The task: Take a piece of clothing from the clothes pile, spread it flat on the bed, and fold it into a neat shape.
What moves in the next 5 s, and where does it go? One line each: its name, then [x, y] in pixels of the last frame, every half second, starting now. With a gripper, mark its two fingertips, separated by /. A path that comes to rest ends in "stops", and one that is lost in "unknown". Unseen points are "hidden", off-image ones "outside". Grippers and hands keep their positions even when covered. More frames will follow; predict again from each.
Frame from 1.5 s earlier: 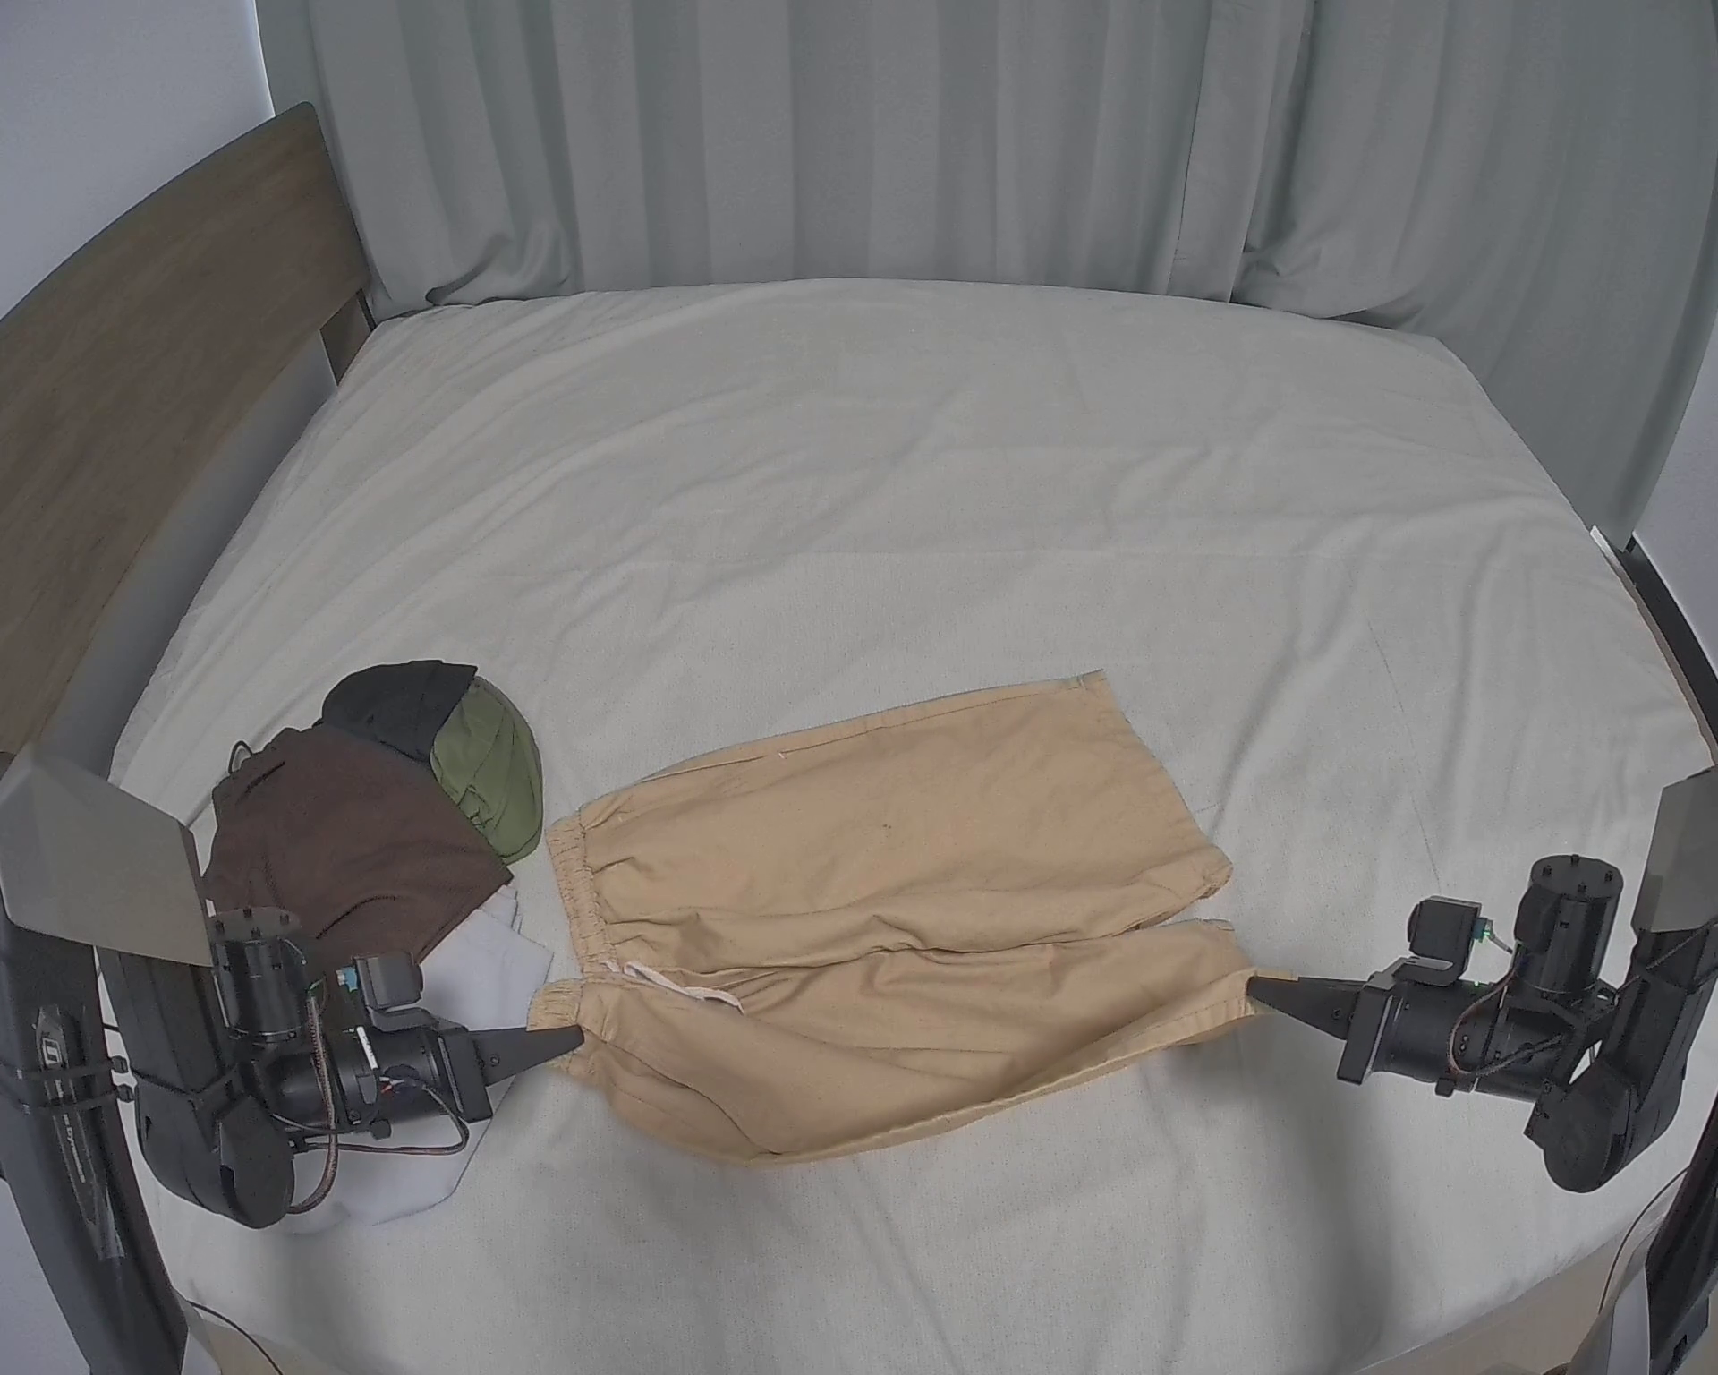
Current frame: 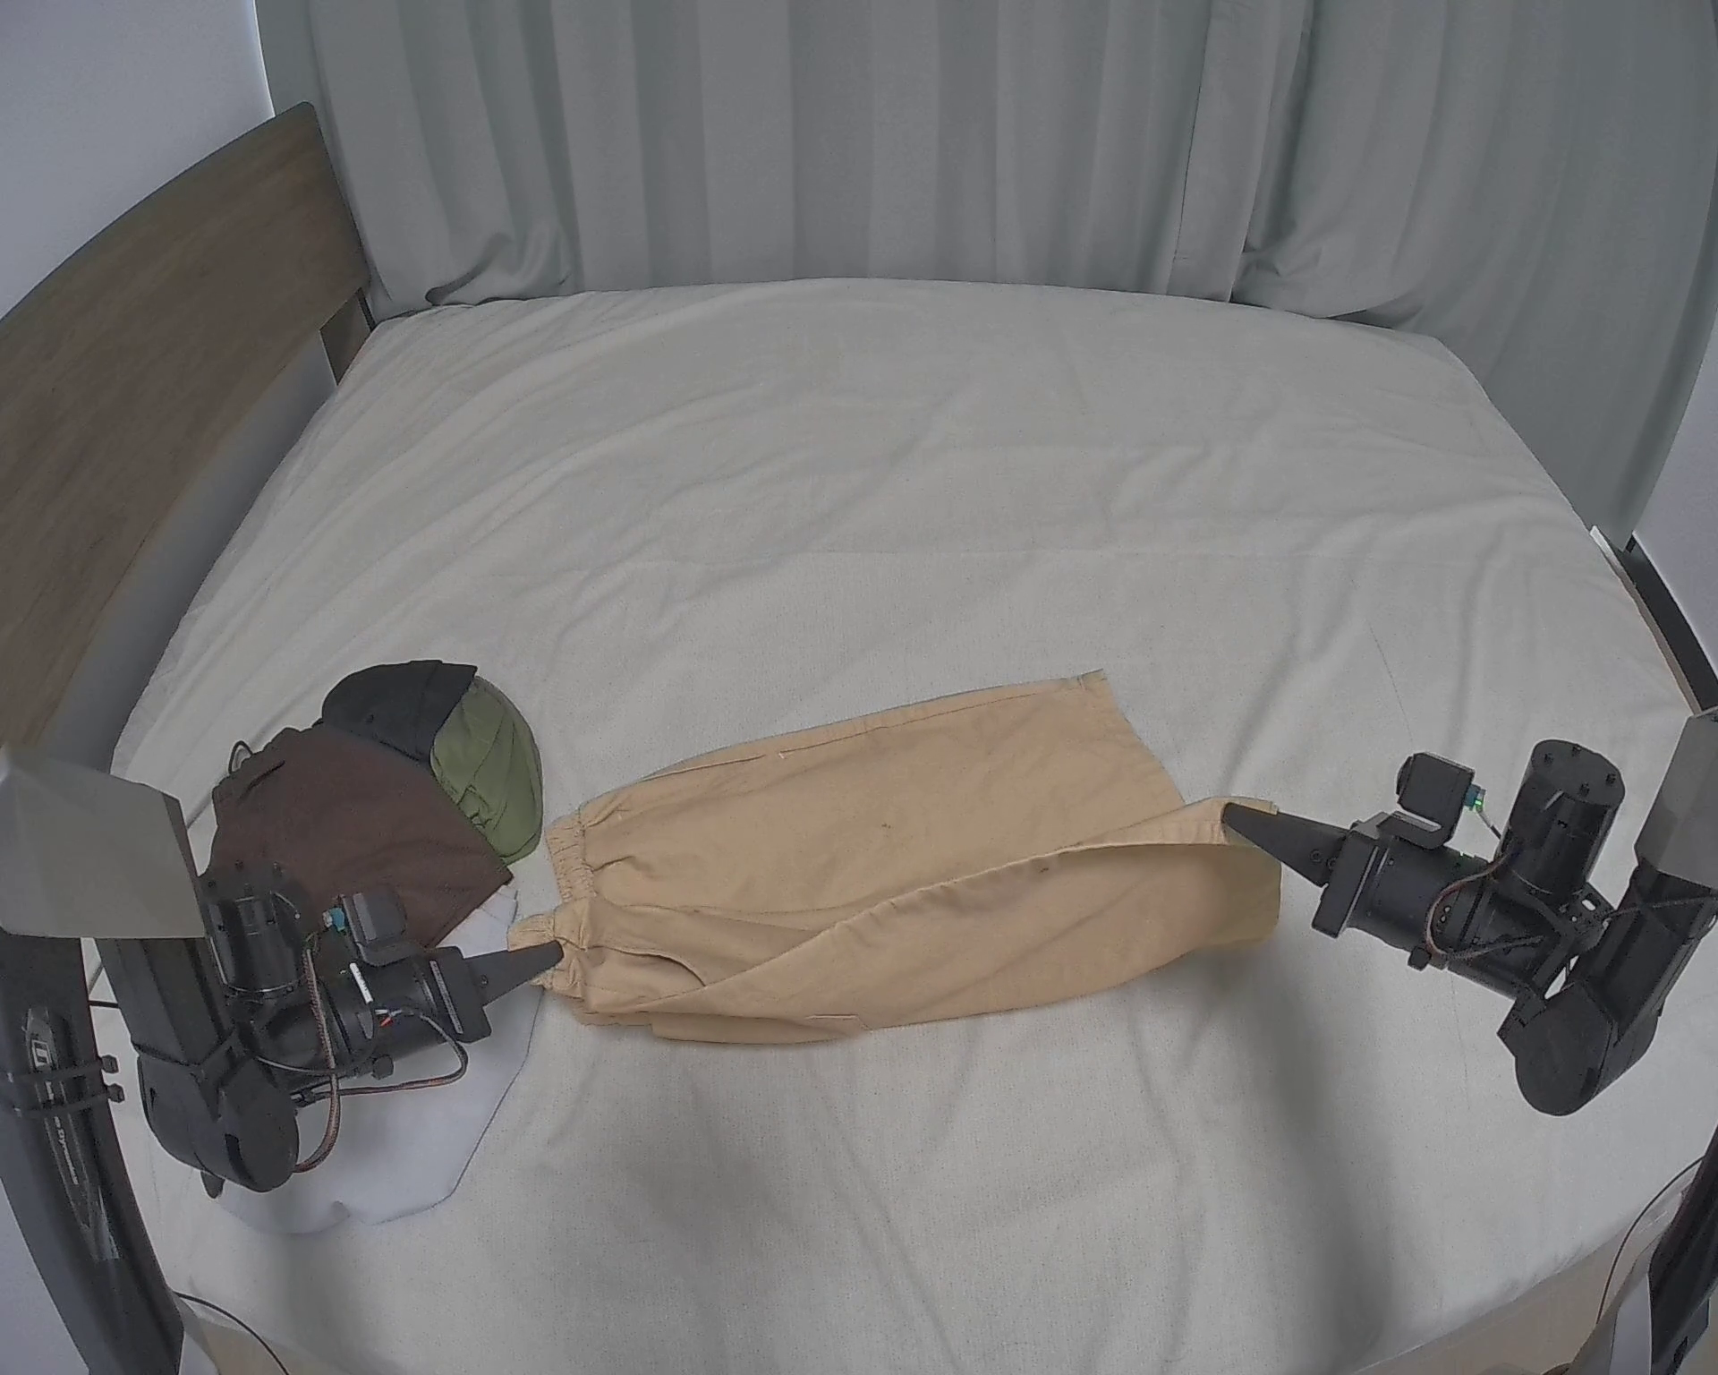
tan shorts: [899, 875] [899, 863] [899, 851] stops
robot's left gripper: [552, 953]/[557, 953] [542, 923]/[547, 922] [529, 889]/[534, 888] [527, 867]/[532, 865] [548, 865]/[554, 863] [563, 875]/[568, 873] [573, 882]/[579, 880] [532, 859]/[589, 809] [525, 841]/[582, 790] [510, 833]/[564, 779] [503, 818]/[558, 764]
robot's right gripper: [1229, 807]/[1232, 806] [1220, 731]/[1223, 730] [1205, 689]/[1208, 689] [1200, 666]/[1203, 666] [1178, 666]/[1181, 666] [1163, 671]/[1166, 671] [1149, 676]/[1152, 676] [1114, 692]/[1173, 697] [1114, 714]/[1172, 720] [1114, 742]/[1173, 745] [1108, 784]/[1168, 785]

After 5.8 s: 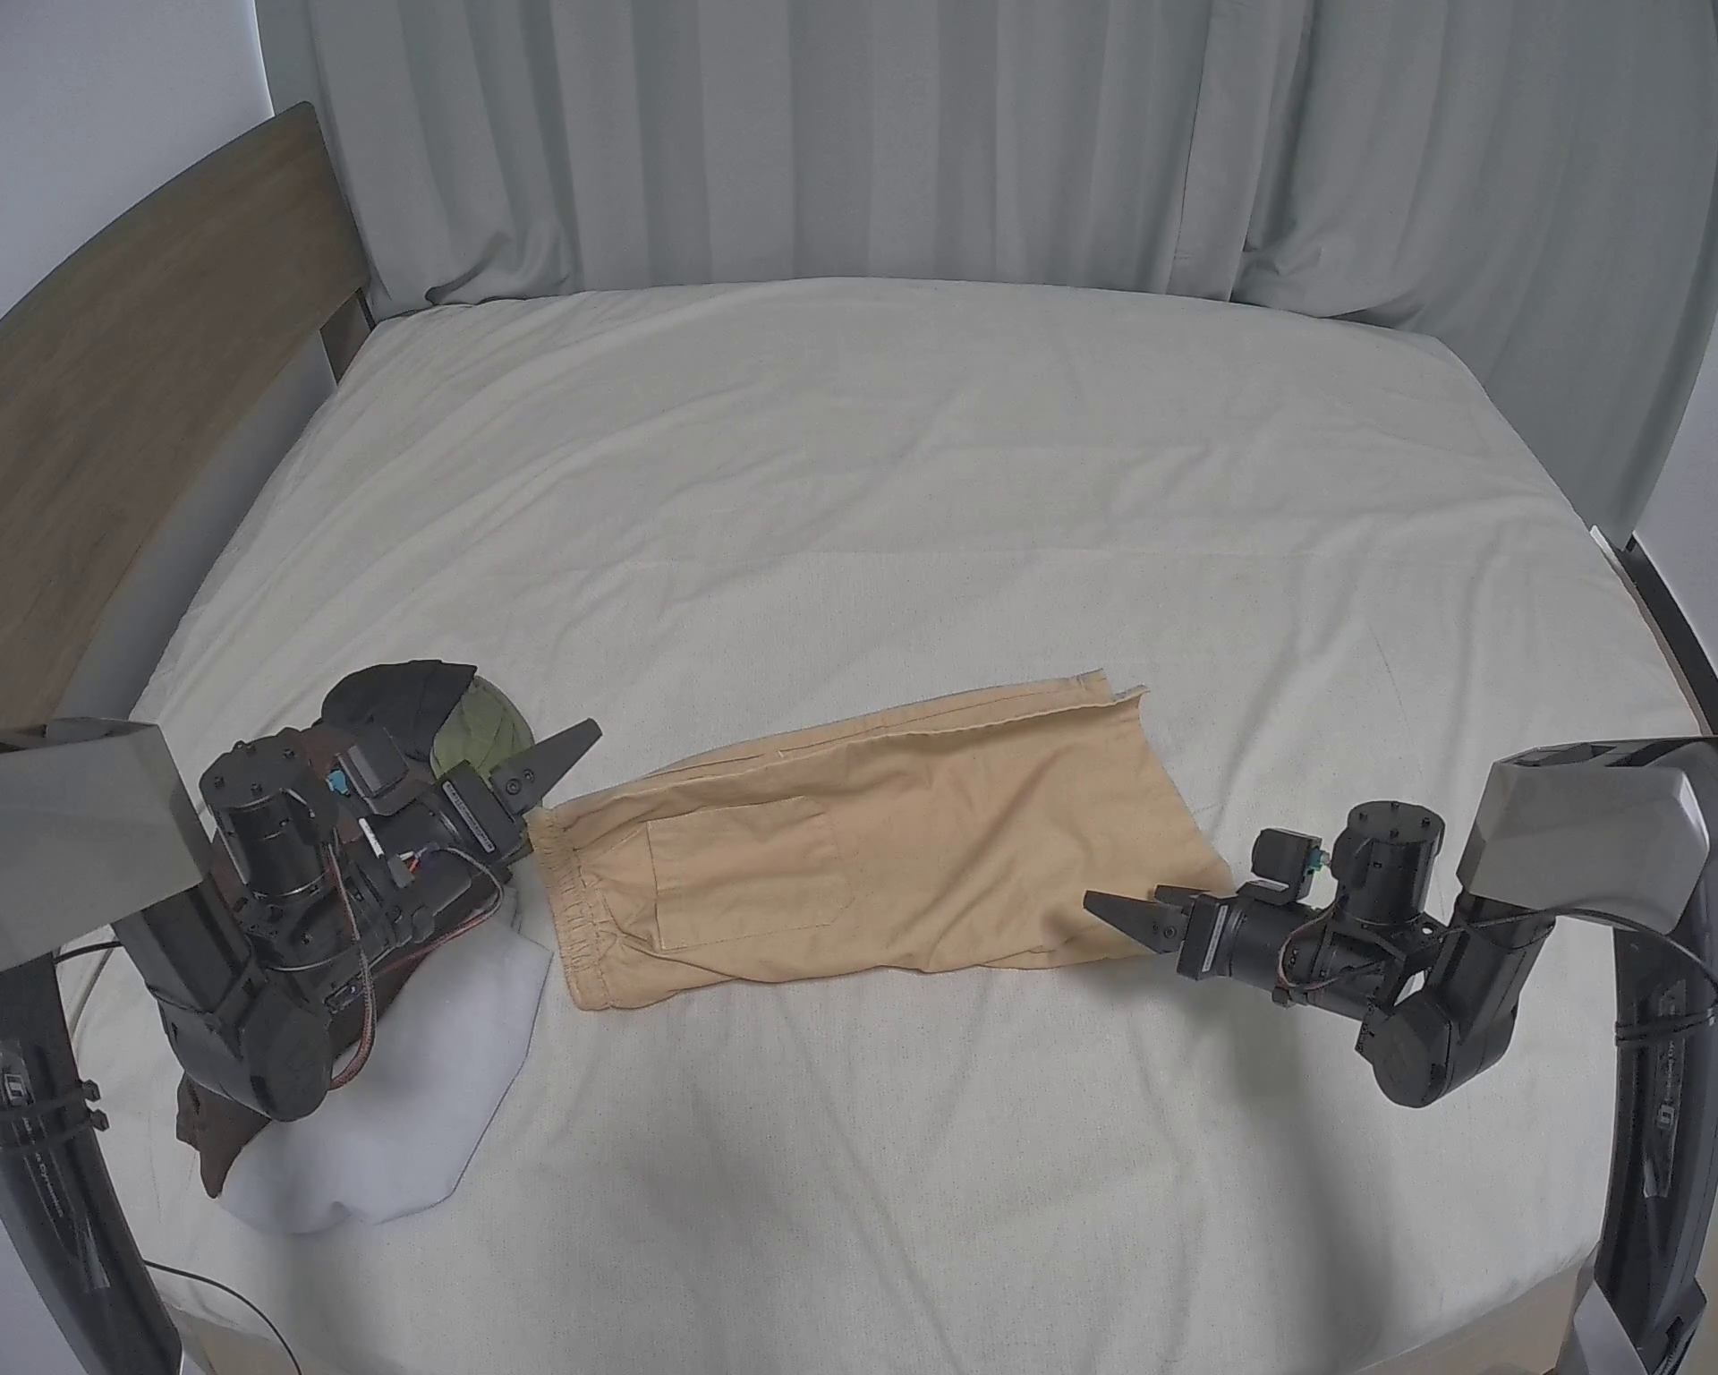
tan shorts: [891, 846] [891, 846] [891, 846] [891, 846] [891, 846] [891, 846] [893, 848] [900, 859] [907, 870] [926, 897] [956, 953]
robot's left gripper: [530, 782]/[594, 736] [546, 786]/[618, 748] [564, 825]/[647, 808] [566, 834]/[649, 817] [565, 832]/[648, 816] [570, 824]/[651, 807] [572, 829]/[653, 811] [573, 833]/[655, 815] [572, 834]/[652, 816] [581, 851]/[659, 836] [580, 853]/[658, 838]
robot's right gripper: [1089, 893]/[1158, 887] [1072, 925]/[1147, 918] [1068, 967]/[1145, 960] [1049, 958]/[1125, 962] [1012, 922]/[1091, 933] [988, 906]/[1068, 924] [1019, 913]/[1048, 920] [1038, 921]/[1044, 923] [1059, 950]/[1065, 951] [1086, 987]/[1092, 989] [1127, 1062]/[1134, 1063]

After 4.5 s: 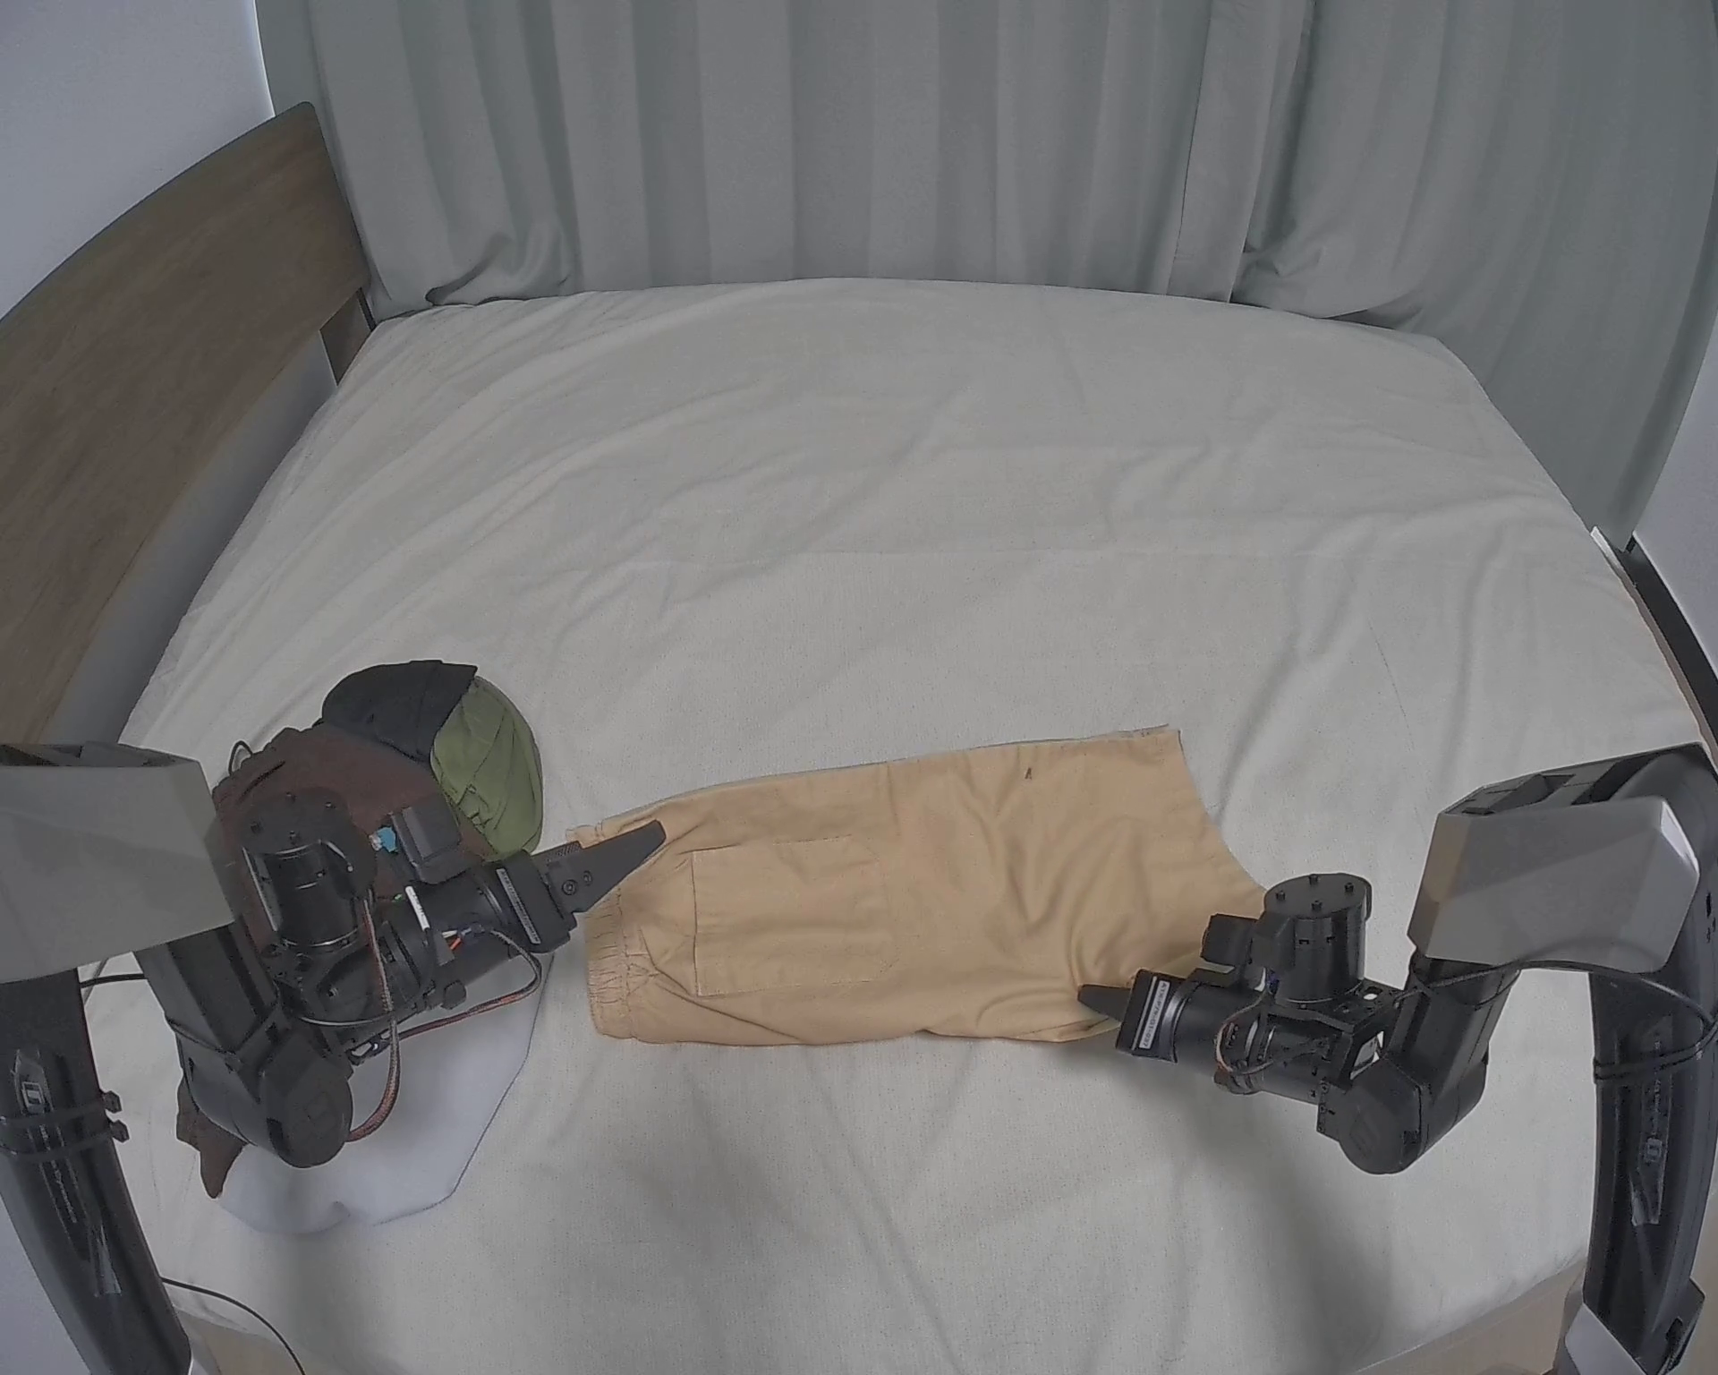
tan shorts: [926, 897] [956, 953] [969, 971] stops
robot's left gripper: [581, 851]/[659, 836] [580, 853]/[658, 838] [581, 860]/[659, 845] [580, 868]/[657, 855] [573, 844]/[653, 838] [583, 850]/[664, 853] [597, 880]/[676, 885] [629, 885]/[707, 884] [639, 899]/[719, 890] [627, 903]/[706, 893] [607, 907]/[685, 895]
robot's right gripper: [1086, 987]/[1092, 989] [1127, 1062]/[1134, 1063] [1129, 1084]/[1157, 1086] [1055, 1150]/[1145, 1135] [1028, 1176]/[1108, 1142] [1045, 1008]/[1112, 957] [1129, 908]/[1181, 869] [1140, 892]/[1192, 857] [1136, 895]/[1188, 860] [1135, 899]/[1187, 863] [1128, 911]/[1181, 874]

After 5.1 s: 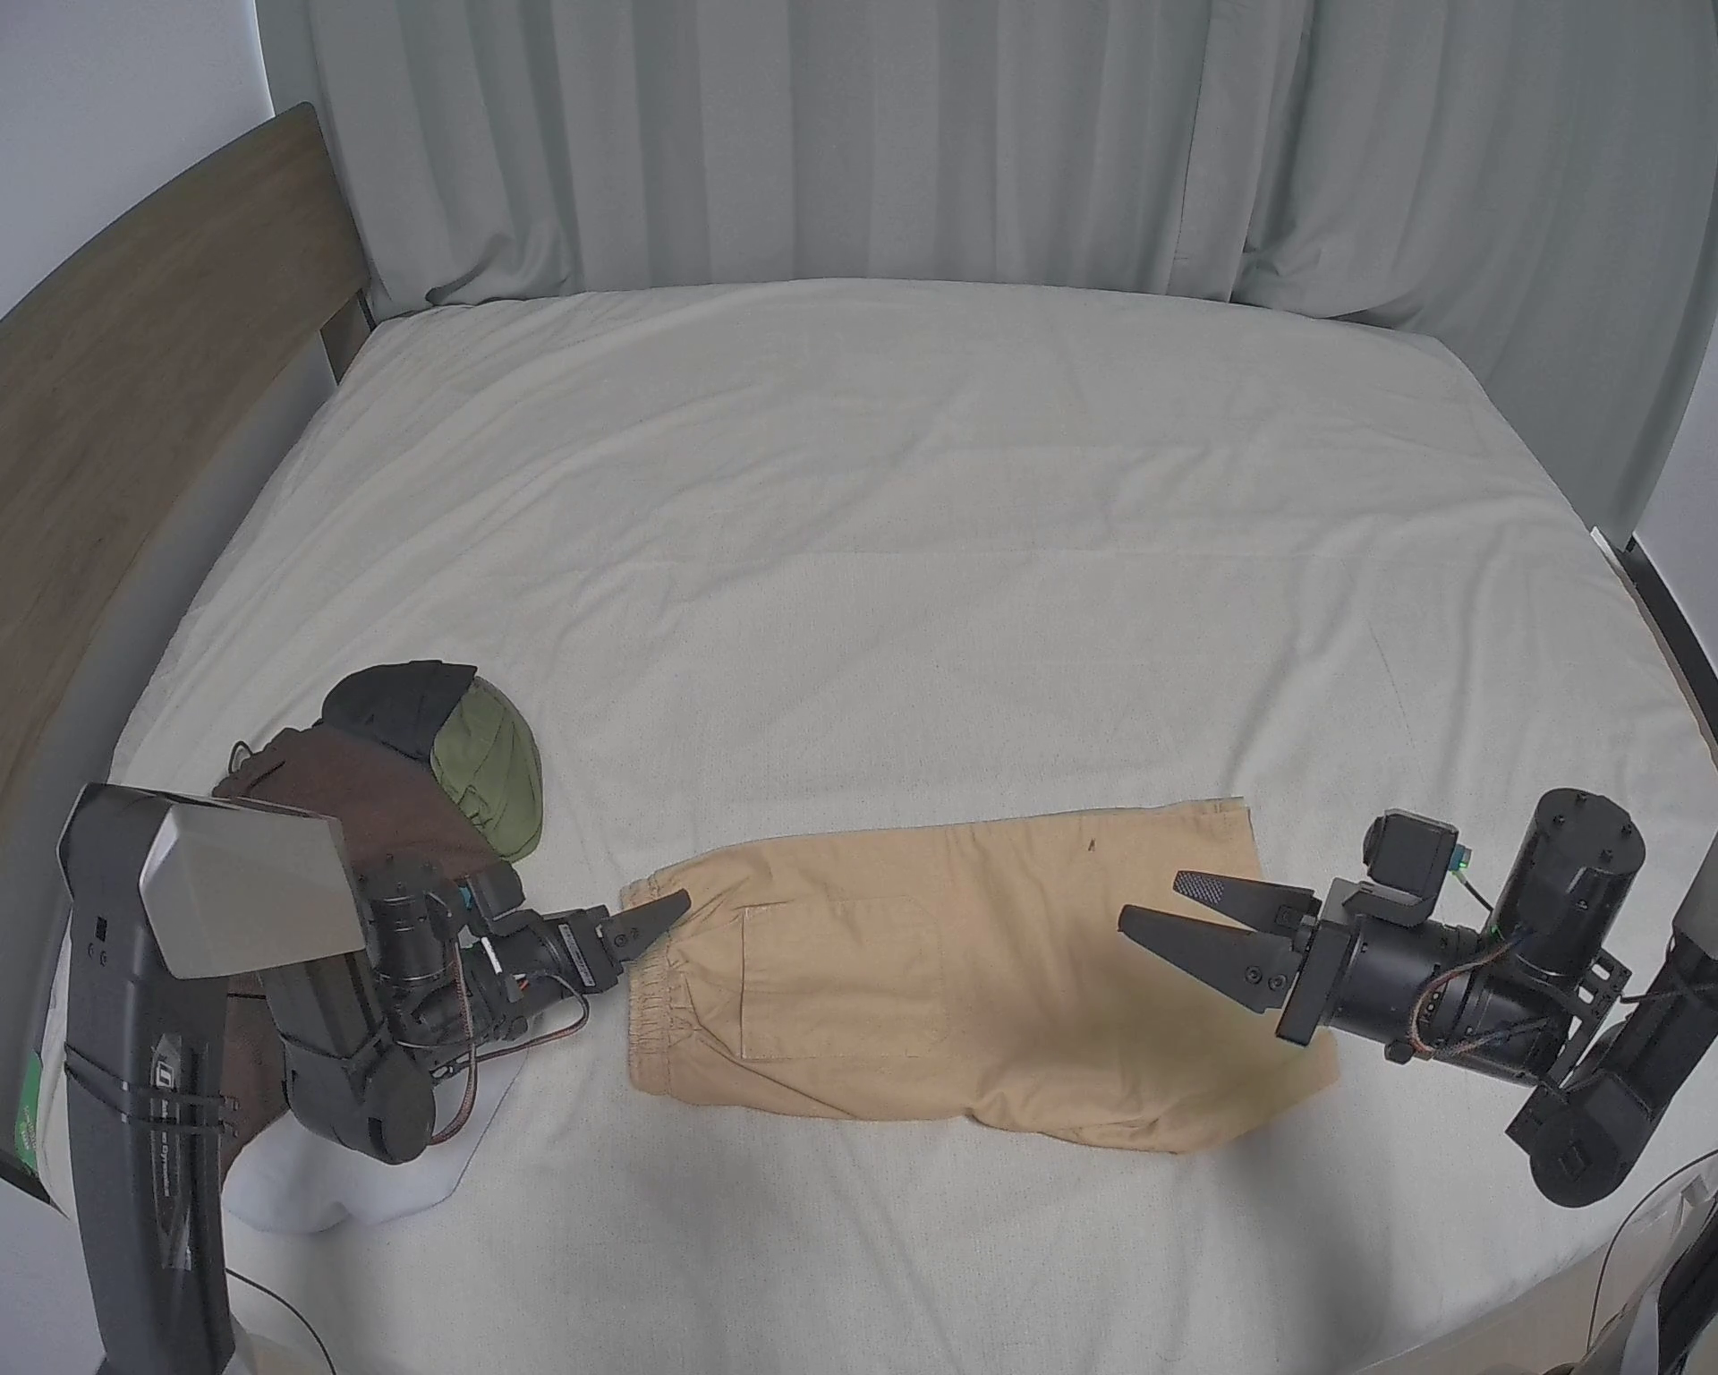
tan shorts: [974, 977] [974, 977] [974, 977] [974, 977] [974, 977] [972, 977] [961, 977] [923, 988] [897, 1002] [865, 1008] [846, 1010]
robot's left gripper: [608, 914]/[686, 902] [626, 964]/[704, 953] [664, 1012]/[735, 979] [676, 1011]/[746, 974] [705, 994]/[713, 990] [699, 996]/[708, 991] [678, 992]/[687, 987] [628, 988]/[636, 985] [601, 1002]/[608, 1000] [557, 984]/[563, 983] [537, 978]/[543, 976]

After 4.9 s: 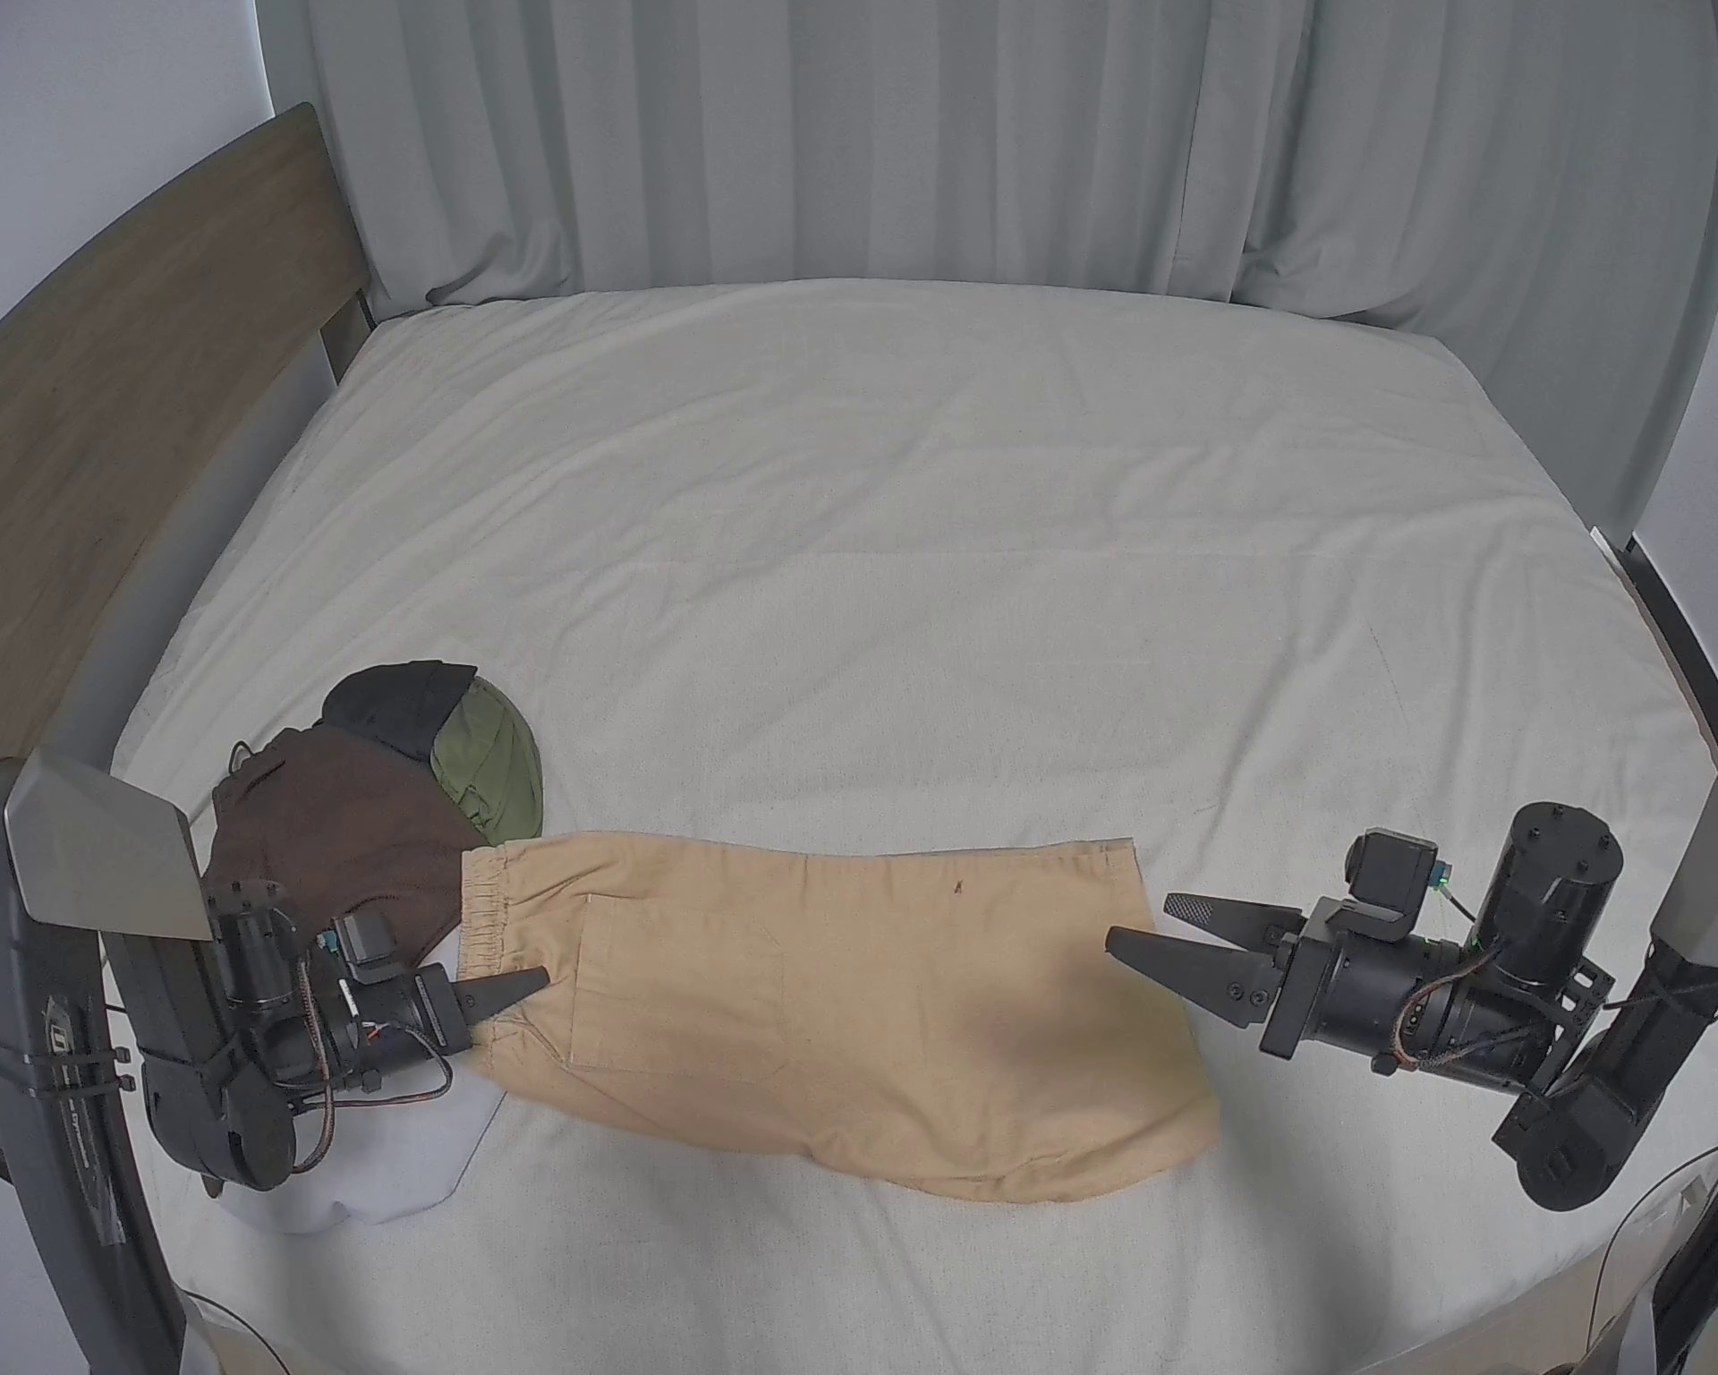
tan shorts: [846, 1010] [848, 1012] [858, 1015] [866, 1014] [878, 1010] [891, 1006] [905, 1003] [937, 994] [971, 1007] [989, 1015] [997, 1018]
robot's left gripper: [538, 980]/[544, 978] [551, 976]/[557, 974] [577, 971]/[584, 970] [600, 967]/[607, 966] [632, 955]/[639, 954] [652, 945]/[659, 944] [689, 934]/[696, 932] [763, 900]/[771, 896] [844, 950]/[852, 946] [926, 987]/[936, 984] [979, 962]/[988, 958]
robot's right gripper: [1114, 933]/[1171, 897] [1114, 933]/[1171, 897] [1116, 928]/[1173, 893] [1121, 922]/[1177, 888] [1121, 921]/[1178, 886] [1125, 918]/[1181, 884] [1159, 871]/[1211, 842] [1170, 849]/[1221, 821] [1179, 833]/[1228, 807] stops

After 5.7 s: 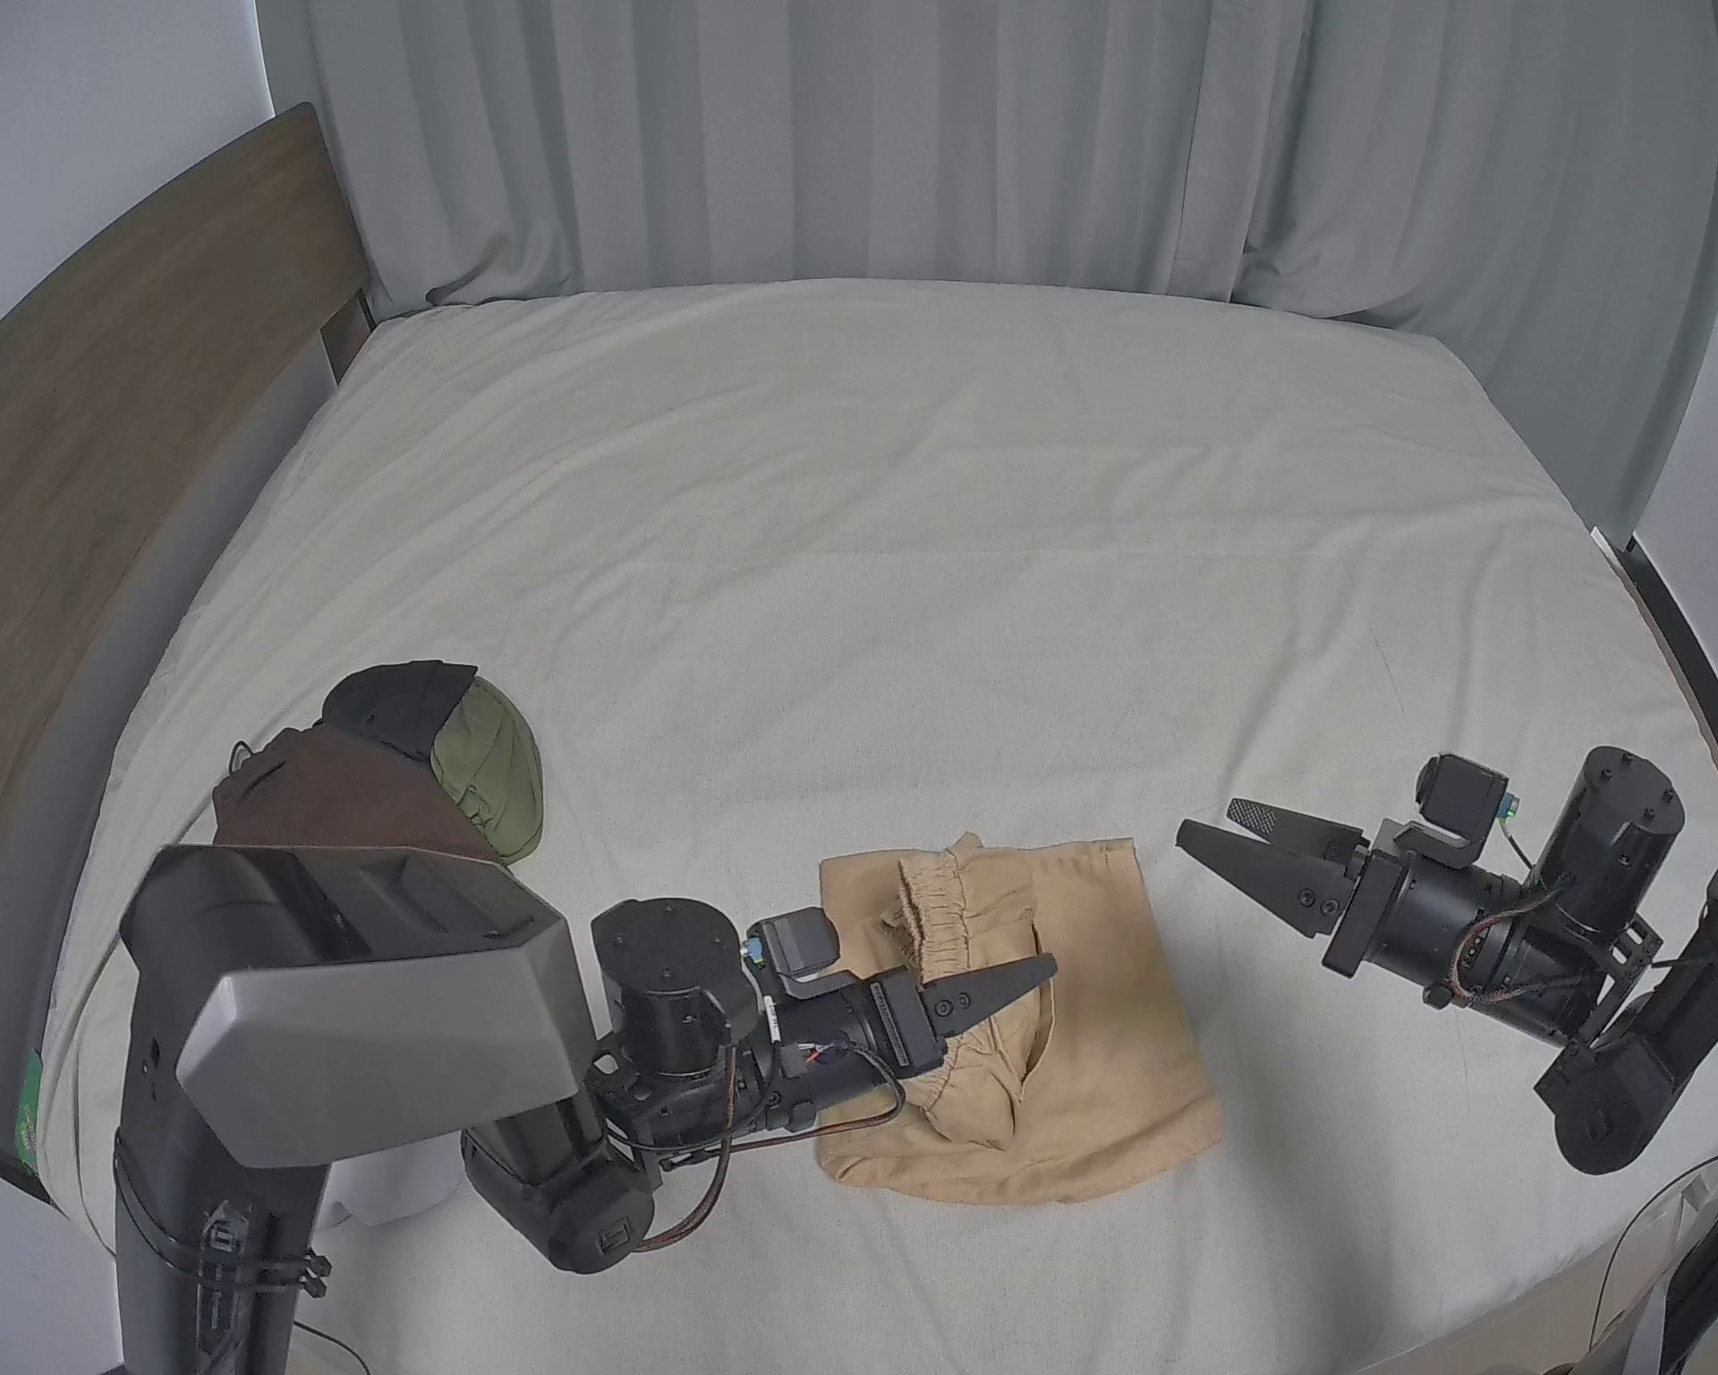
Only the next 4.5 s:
robot's left gripper: [978, 993]/[1051, 968] [998, 1005]/[1088, 984] [995, 1003]/[1087, 986] [905, 955]/[1001, 949] [735, 927]/[829, 1017] [640, 918]/[717, 1049] [597, 878]/[676, 1009] [597, 890]/[676, 1014] stops
robot's right gripper: [1187, 826]/[1236, 802] [1183, 832]/[1233, 808] [1178, 842]/[1229, 817] [1142, 890]/[1196, 873] [1100, 936]/[1159, 922] [1071, 976]/[1135, 958] [1047, 1048]/[1117, 1028] [1043, 1099]/[1117, 1083] [1055, 1151]/[1135, 1130] [1058, 1159]/[1138, 1140]

